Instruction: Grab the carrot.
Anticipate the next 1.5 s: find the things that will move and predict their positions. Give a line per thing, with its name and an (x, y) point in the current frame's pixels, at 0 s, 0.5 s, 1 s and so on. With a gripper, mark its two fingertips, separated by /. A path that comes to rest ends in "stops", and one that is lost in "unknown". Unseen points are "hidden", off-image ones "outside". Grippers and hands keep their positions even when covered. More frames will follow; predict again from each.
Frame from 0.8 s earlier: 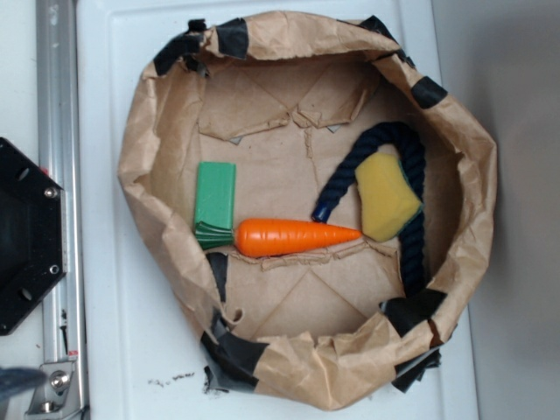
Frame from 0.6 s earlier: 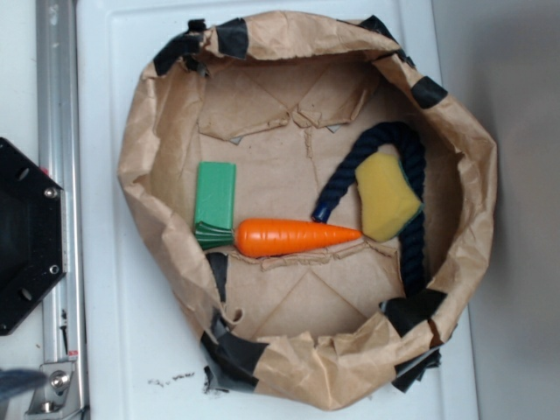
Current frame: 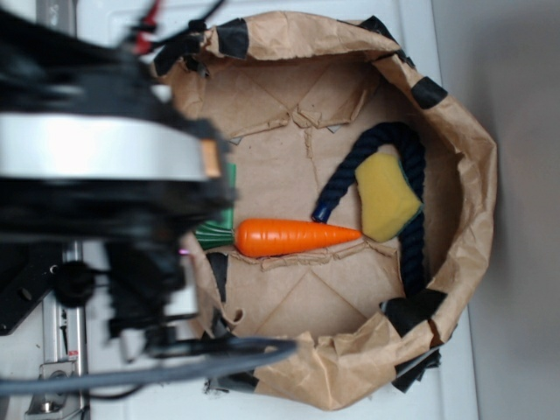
orange toy carrot: (277, 236) (277, 236) (277, 236) (286, 207)
black robot gripper: (166, 245)/(166, 118) (262, 246)/(264, 145) (274, 254)/(275, 194) (277, 231)/(279, 184)

